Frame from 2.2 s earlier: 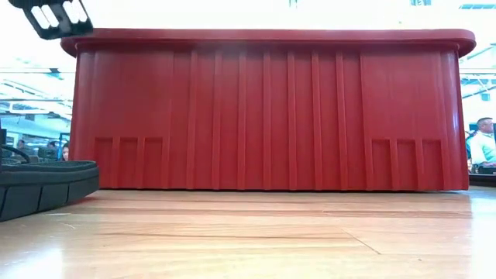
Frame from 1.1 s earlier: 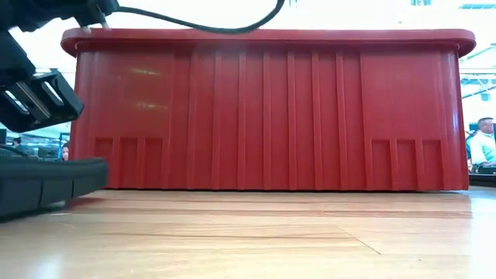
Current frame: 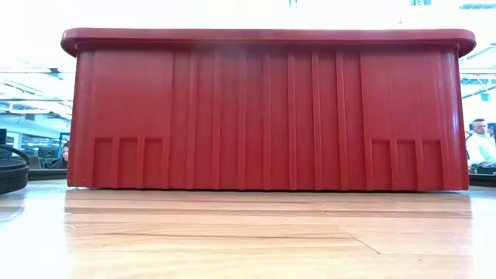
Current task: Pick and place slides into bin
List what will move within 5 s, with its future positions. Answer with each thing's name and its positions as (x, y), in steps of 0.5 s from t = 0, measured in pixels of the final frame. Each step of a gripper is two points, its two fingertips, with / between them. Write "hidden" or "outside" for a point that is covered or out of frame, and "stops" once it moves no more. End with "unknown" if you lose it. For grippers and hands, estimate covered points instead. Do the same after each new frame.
left gripper: outside outside outside (263, 17)/(270, 15) (261, 27)/(267, 24) (253, 50)/(259, 47) (251, 66)/(257, 64) (256, 76)/(263, 73) (259, 86)/(266, 83) (257, 96)/(267, 94) (248, 104)/(265, 101)

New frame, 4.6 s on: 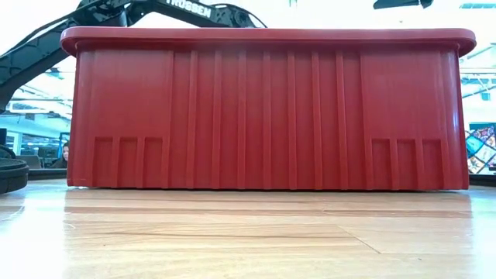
left gripper: (254, 99)/(267, 97) (246, 105)/(265, 102) (253, 91)/(270, 88) outside (178, 26)/(194, 16) (180, 13)/(184, 8) (180, 10)/(176, 8) (178, 20)/(174, 18) stops
right gripper: (373, 7)/(376, 5) (373, 7)/(376, 5) (373, 7)/(376, 5) (373, 10)/(376, 7) (365, 10)/(368, 7) (345, 13)/(348, 10) (324, 19)/(327, 17) (304, 26)/(308, 24) (293, 42)/(302, 40) (288, 60)/(302, 58) (287, 66)/(303, 64)

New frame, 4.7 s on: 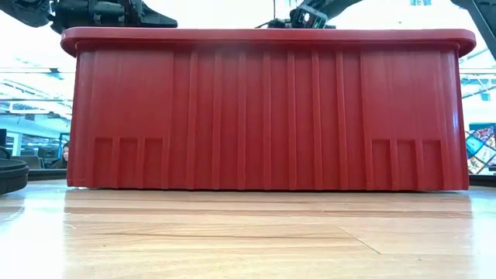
left gripper: (177, 24)/(174, 22) (177, 22)/(173, 20) (177, 20)/(173, 18) (177, 18)/(173, 16) (177, 19)/(173, 17) (177, 21)/(174, 18) (177, 21)/(174, 19) (177, 24)/(173, 21) (166, 8)/(162, 7) outside outside
right gripper: (287, 66)/(302, 64) (287, 66)/(303, 64) (288, 66)/(303, 64) (288, 66)/(304, 64) (288, 82)/(300, 80) (288, 98)/(297, 96) (288, 101)/(295, 99) (290, 80)/(296, 79) (305, 30)/(310, 28) (327, 7)/(330, 5) (350, 6)/(354, 4)

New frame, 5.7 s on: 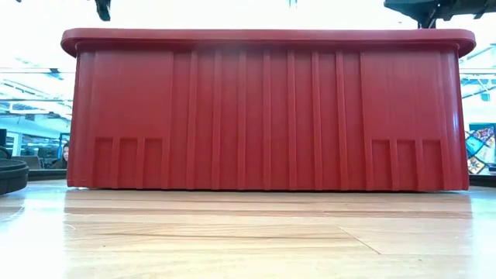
black slide sandal: (8, 176) (8, 176) (8, 176) (8, 176) (8, 176) (8, 176) (10, 146) (20, 78) (33, 2) hidden (141, 1)

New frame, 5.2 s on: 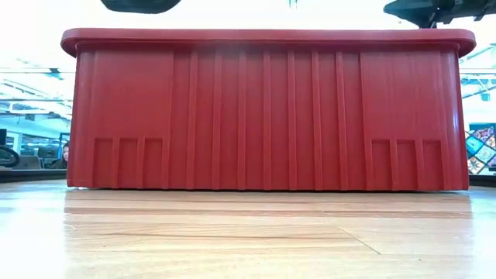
black slide sandal: (141, 1) (159, 2) hidden hidden hidden hidden hidden hidden hidden hidden hidden
red plastic bin: (268, 109) (268, 109) (268, 109) (268, 109) (268, 109) (268, 109) (262, 109) (258, 109) stops
left gripper: outside (191, 22)/(197, 22) (195, 37)/(201, 37) (202, 63)/(208, 62) (209, 89)/(215, 87) (211, 98)/(217, 95) (215, 100)/(225, 97) (217, 99)/(234, 96) (229, 80)/(246, 77) (226, 55)/(243, 53) (226, 74)/(242, 71)

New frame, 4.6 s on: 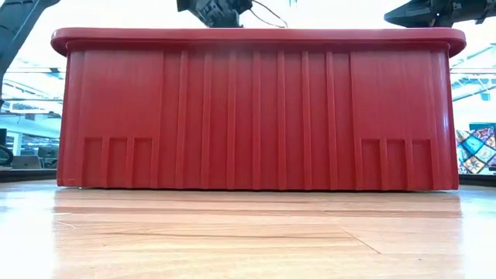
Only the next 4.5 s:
left gripper: (225, 50)/(242, 48) (226, 80)/(242, 77) (222, 95)/(236, 92) (220, 106)/(232, 103) (228, 104)/(240, 101) (233, 100)/(246, 97) (239, 92)/(251, 89) (241, 88)/(253, 85) (236, 92)/(249, 89) (231, 96)/(245, 93)

